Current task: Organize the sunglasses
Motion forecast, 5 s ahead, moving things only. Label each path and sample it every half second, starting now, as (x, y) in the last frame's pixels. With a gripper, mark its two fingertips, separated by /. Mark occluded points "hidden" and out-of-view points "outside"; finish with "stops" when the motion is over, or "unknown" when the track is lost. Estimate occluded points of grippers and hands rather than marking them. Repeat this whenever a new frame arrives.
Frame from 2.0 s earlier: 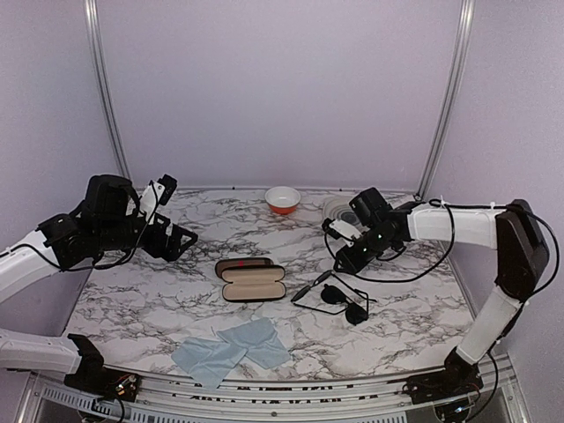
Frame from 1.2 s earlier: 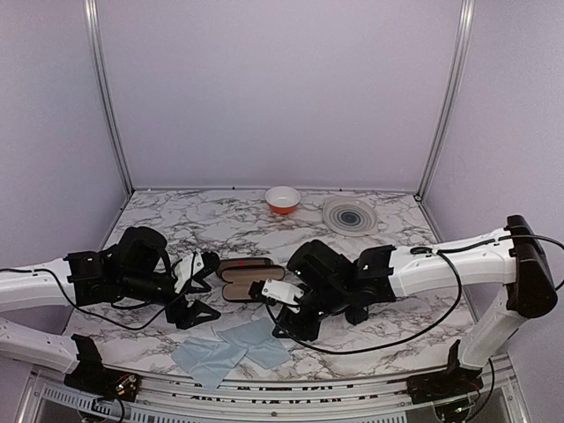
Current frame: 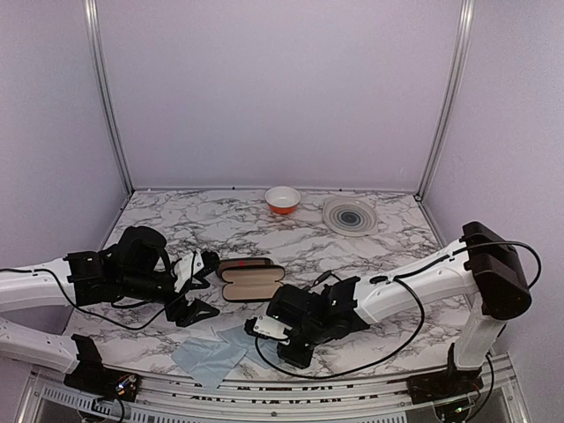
light blue cleaning cloth: (256, 342) (279, 342) (309, 336) (309, 336) hidden hidden hidden hidden hidden hidden hidden
robot's left gripper: (209, 287)/(218, 313) (209, 287)/(218, 313) (208, 286)/(218, 313) (199, 275)/(212, 300) (152, 227)/(176, 246) (144, 223)/(169, 240) (142, 222)/(167, 238) (143, 222)/(167, 239) (144, 223)/(168, 239) (151, 226)/(174, 243) (163, 233)/(183, 251)
robot's right gripper: (281, 355)/(281, 355) (312, 348)/(312, 348) (342, 343)/(342, 343) (312, 337)/(324, 324) (241, 364)/(244, 347) (214, 390)/(211, 374) (212, 395)/(210, 383) (212, 382)/(211, 381) (215, 380)/(215, 380) (239, 357)/(239, 357) (262, 356)/(262, 349)

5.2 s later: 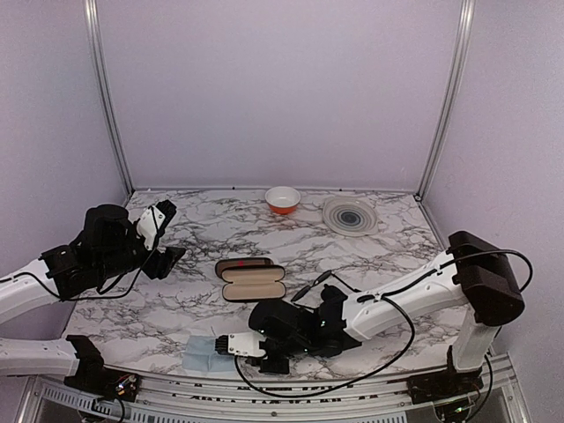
light blue cleaning cloth: (213, 354) (213, 354) (213, 354) (225, 355) (235, 356) (239, 356) (239, 356) (239, 356) (239, 356) (240, 356) (251, 357)
robot's left gripper: (164, 233)/(184, 251) (164, 233)/(184, 251) (163, 233)/(184, 251) (177, 241)/(195, 262) (212, 300)/(218, 327) (218, 351)/(217, 370) (221, 367)/(218, 383) (222, 375)/(219, 384) (226, 373)/(224, 379) (228, 376)/(228, 376) (233, 359)/(233, 359)
robot's right gripper: (248, 363)/(248, 353) (233, 372)/(232, 363) (235, 358)/(235, 358) (256, 361)/(256, 361) (271, 365)/(271, 365) (272, 365)/(272, 365) (272, 365)/(272, 365) (272, 365)/(272, 365) (272, 365)/(272, 365) (273, 365)/(273, 365) (276, 352)/(276, 352)

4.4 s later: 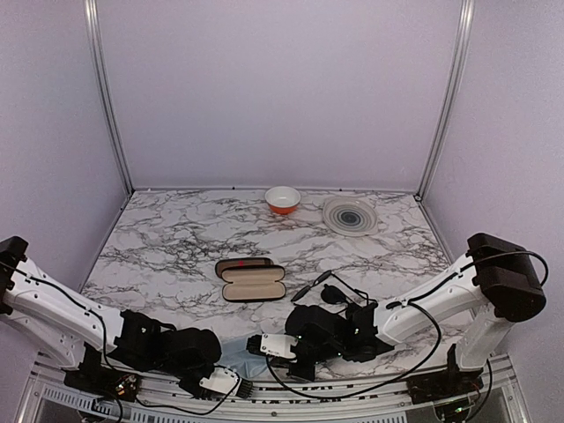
light blue cleaning cloth: (239, 356) (250, 357) (259, 356) (255, 359) (249, 369) (246, 365) (248, 358) (249, 353) (249, 349) stops
robot's left gripper: (228, 378)/(228, 378) (232, 361)/(232, 361) (237, 341)/(237, 341) (232, 352)/(232, 352) (228, 361)/(228, 361) (222, 352)/(222, 352) (226, 334)/(226, 334) (229, 324)/(229, 324) (227, 323)/(227, 323) (228, 306)/(234, 314) (216, 295)/(226, 308)
robot's right gripper: (272, 365)/(272, 365) (275, 354)/(275, 354) (279, 338)/(279, 338) (281, 347)/(281, 347) (278, 360)/(278, 360) (275, 350)/(275, 350) (277, 337)/(277, 337) (277, 331)/(277, 331) (276, 324)/(276, 323) (276, 314)/(277, 308) (286, 316)/(288, 306)

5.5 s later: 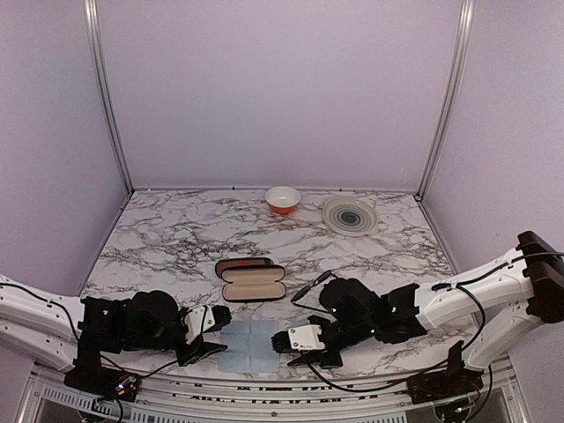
robot's left gripper: (220, 329)/(226, 347) (224, 346)/(226, 364) (226, 354)/(226, 372) (226, 359)/(226, 376) (229, 369)/(228, 380) (233, 371)/(232, 378) (235, 371)/(235, 371) (236, 375)/(236, 375) (236, 365)/(236, 365) (235, 355)/(235, 355) (233, 346)/(233, 346)
robot's right gripper: (289, 366)/(286, 353) (279, 375)/(277, 367) (273, 372)/(271, 366) (270, 367)/(270, 367) (278, 368)/(278, 368) (278, 368)/(278, 368) (278, 368)/(278, 368) (283, 367)/(283, 367) (279, 356)/(279, 356) (278, 344)/(278, 344) (278, 338)/(278, 338)

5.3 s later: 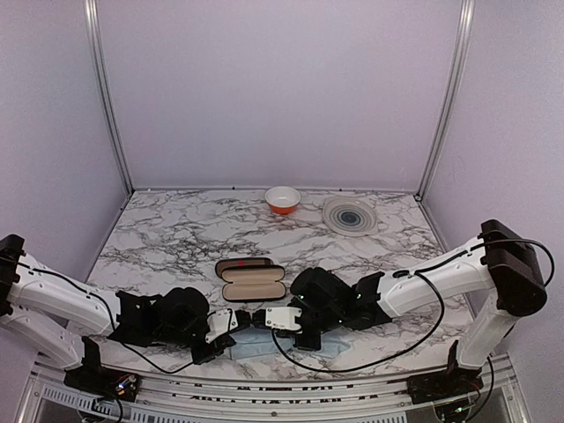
robot's left gripper: (233, 343)/(233, 343) (232, 342)/(232, 342) (230, 343)/(230, 343) (228, 343)/(228, 343) (228, 342)/(228, 342) (227, 340)/(228, 341) (225, 333)/(229, 339) (225, 318)/(232, 329) (228, 341)/(231, 355) stops
robot's right gripper: (279, 336)/(279, 336) (279, 332)/(279, 332) (278, 331)/(278, 331) (276, 330)/(276, 330) (278, 330)/(278, 330) (278, 330)/(279, 327) (278, 329)/(280, 314) (277, 309)/(282, 294) (285, 311)/(290, 294) (290, 327)/(291, 321) (313, 341)/(315, 337)

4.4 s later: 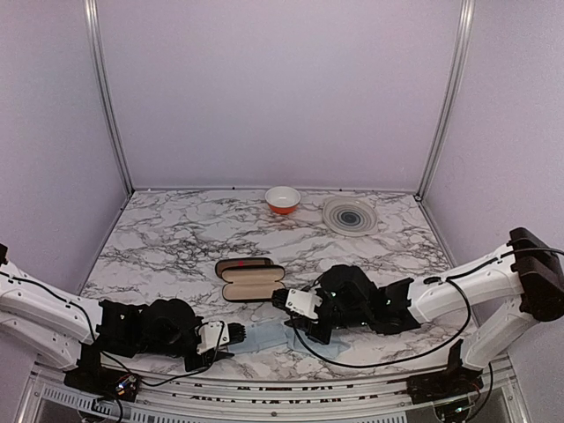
light blue cleaning cloth: (313, 338) (315, 338) (317, 338) (318, 338) (319, 338) (319, 338) (327, 338) (331, 338) stops
robot's right gripper: (286, 323)/(288, 315) (310, 339)/(312, 336) (325, 342)/(328, 339) (327, 344)/(332, 339) (298, 337)/(302, 331) (304, 337)/(308, 333) (317, 335)/(321, 332) (324, 335)/(329, 331) stops

